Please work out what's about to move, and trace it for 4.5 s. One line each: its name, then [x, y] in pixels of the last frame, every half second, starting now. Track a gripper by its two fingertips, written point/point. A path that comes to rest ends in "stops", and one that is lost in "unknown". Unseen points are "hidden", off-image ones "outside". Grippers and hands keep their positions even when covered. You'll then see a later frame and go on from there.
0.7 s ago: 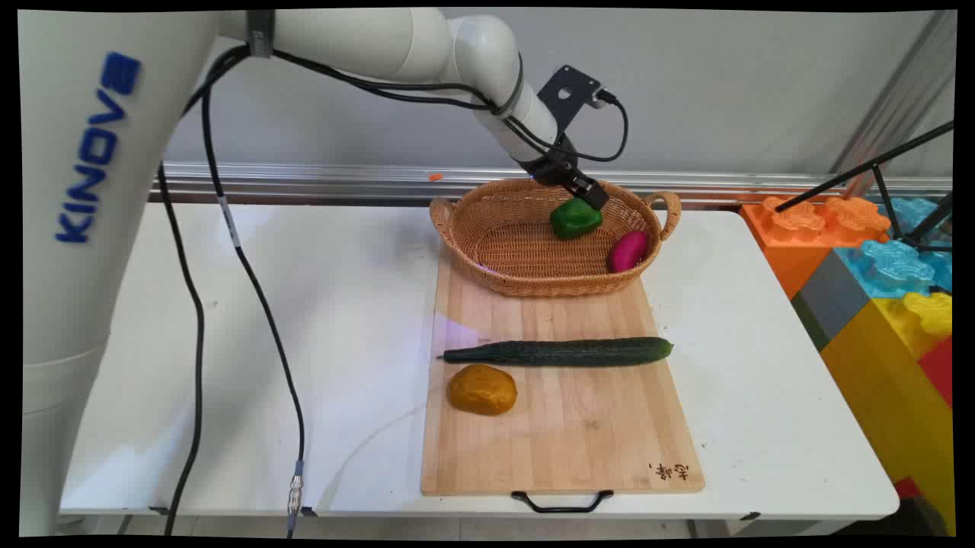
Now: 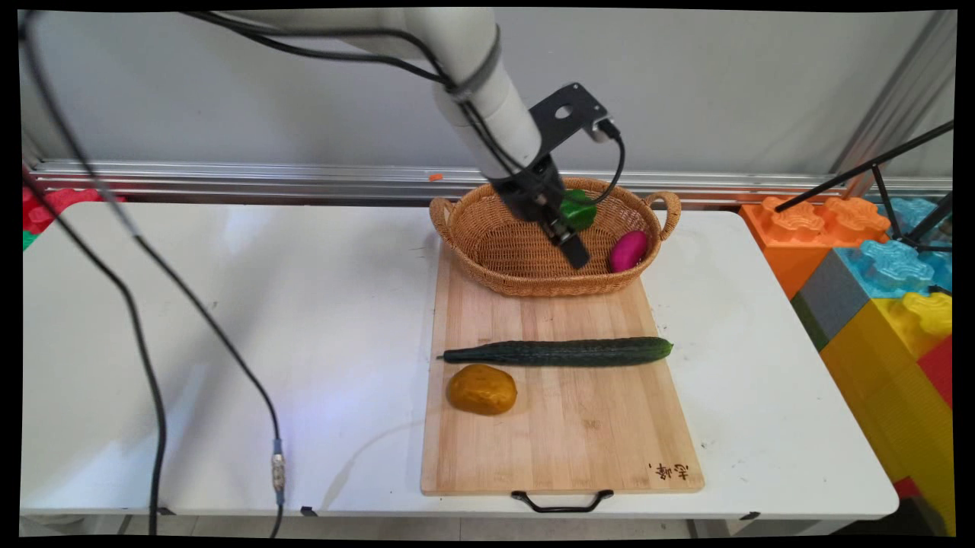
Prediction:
yellow-brown potato: [481, 390] [481, 390] [481, 390] [481, 390] [481, 390] [482, 390] [484, 390] [487, 391] [516, 339] [529, 223]
black robot gripper: [580, 263]/[573, 233] [539, 303]/[539, 262] [498, 342]/[505, 291] [464, 375]/[479, 316] [462, 388]/[481, 331] [461, 399]/[483, 345] [471, 404]/[488, 355] [481, 409]/[492, 365] [513, 360]/[516, 320] [532, 241]/[525, 208]

